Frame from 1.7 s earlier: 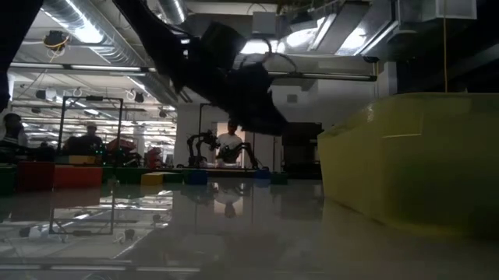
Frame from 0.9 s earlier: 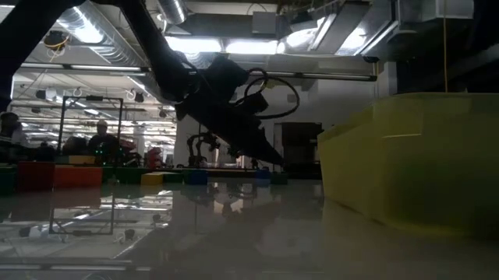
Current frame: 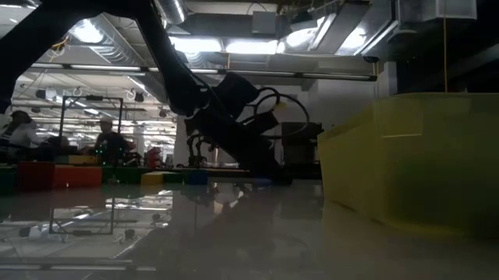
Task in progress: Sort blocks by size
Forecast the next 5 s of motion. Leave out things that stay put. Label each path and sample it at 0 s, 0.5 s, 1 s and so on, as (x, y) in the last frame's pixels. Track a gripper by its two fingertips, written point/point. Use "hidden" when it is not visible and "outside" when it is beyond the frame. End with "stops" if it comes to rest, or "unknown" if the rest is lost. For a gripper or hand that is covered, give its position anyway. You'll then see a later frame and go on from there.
small green block: (282, 179) (289, 145) (311, 82) (319, 63) (320, 61) (341, 58) (368, 54) hidden hidden hidden hidden
robot's left gripper: (285, 184)/(288, 186) (287, 168)/(291, 165) (322, 88)/(322, 72) (332, 64)/(331, 46) (332, 65)/(331, 45) (333, 67)/(331, 41) (321, 89)/(319, 62) (309, 106)/(309, 89) (290, 121)/(299, 115) (274, 125)/(285, 120) (265, 134)/(276, 130)
robot's right gripper: outside outside (348, 31)/(335, 35) (325, 45)/(312, 45) (316, 51)/(309, 50) (315, 52)/(311, 51) (365, 68)/(356, 71) outside outside outside outside

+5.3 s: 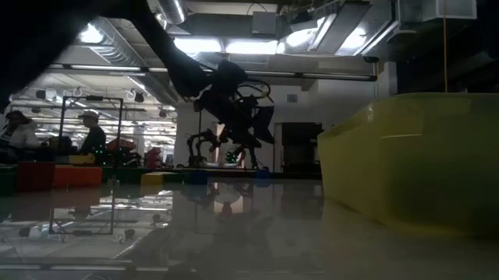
robot's left gripper: (262, 146)/(273, 143) (257, 156)/(268, 152) (258, 157)/(270, 148) (263, 158)/(274, 146) (263, 169)/(273, 156) (259, 170)/(269, 157) (257, 171)/(267, 158) (259, 164)/(269, 151) (265, 161)/(275, 148) (276, 129)/(283, 115) (243, 120)/(254, 111)
robot's right gripper: outside outside outside outside outside outside outside outside outside (441, 40)/(419, 41) (327, 84)/(325, 82)

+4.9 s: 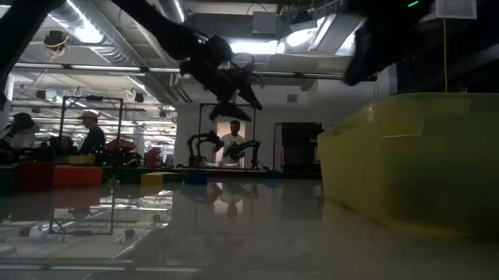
blue block: (272, 176) (272, 176) (272, 176) (272, 176) (272, 176) (272, 176) (272, 176) (278, 177) (284, 178) (288, 178) (292, 179)
robot's left gripper: (252, 119)/(262, 109) (221, 117)/(232, 113) (238, 108)/(248, 101) (241, 102)/(251, 95) (242, 102)/(252, 95) (242, 102)/(252, 95) (242, 102)/(251, 95) (241, 102)/(251, 96) (239, 84)/(248, 75) (198, 61)/(206, 58) (164, 89)/(169, 90)
robot's right gripper: (350, 80)/(345, 77) (285, 111)/(294, 110) (278, 142)/(283, 141) (273, 154)/(273, 154) (274, 171)/(274, 171) (266, 159)/(266, 159) (269, 167)/(269, 167) (273, 172)/(273, 172) (289, 179)/(289, 179) (286, 174)/(287, 177) (282, 148)/(286, 151)

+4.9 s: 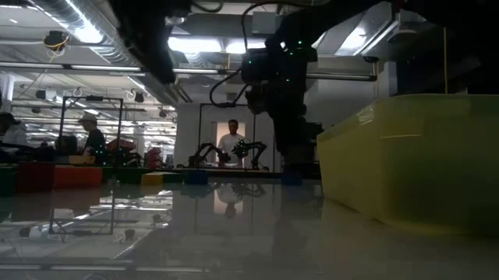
blue block: (292, 179) (292, 179) (292, 179) (292, 179) (295, 179) (301, 180) (301, 179) (300, 176) (303, 165) (339, 105) hidden
robot's left gripper: (168, 81)/(173, 81) (155, 111)/(156, 114) (157, 110)/(157, 114) (157, 110)/(158, 114) (157, 110)/(159, 114) (157, 110)/(159, 113) (157, 110)/(159, 113) (157, 110)/(159, 114) (158, 110)/(160, 113) (180, 103)/(183, 106) (182, 103)/(186, 104)
robot's right gripper: (280, 146)/(284, 150) (286, 155)/(290, 156) (283, 156)/(290, 158) (287, 176)/(295, 176) (307, 173)/(310, 173) (308, 173)/(313, 173) (299, 174)/(302, 174) (306, 184)/(307, 183) (301, 165)/(299, 166) (341, 98)/(333, 109) outside

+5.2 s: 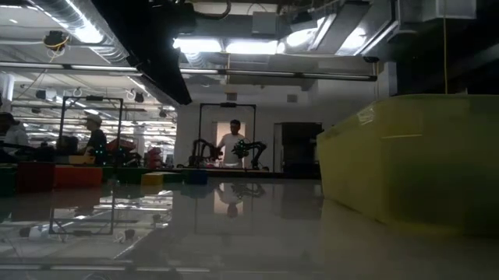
robot's left gripper: (185, 101)/(189, 102) (188, 102)/(198, 100) (189, 129)/(204, 126) (188, 131)/(205, 127) (188, 131)/(206, 126) (188, 129)/(203, 126) (188, 129)/(202, 126) (188, 129)/(202, 126) (188, 129)/(202, 126) (188, 128)/(202, 126) (188, 132)/(209, 125)
robot's right gripper: outside outside outside outside outside outside outside outside outside (460, 50)/(419, 57) (404, 96)/(377, 86)

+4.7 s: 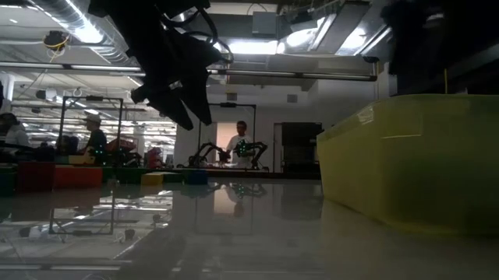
blue block: (196, 177) (196, 177) (196, 177) (198, 177) (209, 176) (341, 64) (379, 56) (405, 56) (405, 56) (403, 54) (400, 52)
robot's left gripper: (192, 127)/(208, 124) (189, 135)/(210, 127) (188, 172)/(212, 166) (184, 187)/(207, 183) (207, 182)/(220, 179) (338, 72)/(346, 52) outside outside outside (413, 35)/(431, 15) (221, 108)/(225, 111)
robot's right gripper: (429, 72)/(395, 69) (395, 106)/(371, 95) (399, 109)/(372, 100) (405, 109)/(376, 102) (424, 90)/(396, 90) (408, 93)/(390, 95) (396, 89)/(382, 89) (398, 87)/(384, 90) (398, 87)/(384, 90) (400, 79)/(382, 88) (404, 66)/(380, 82)

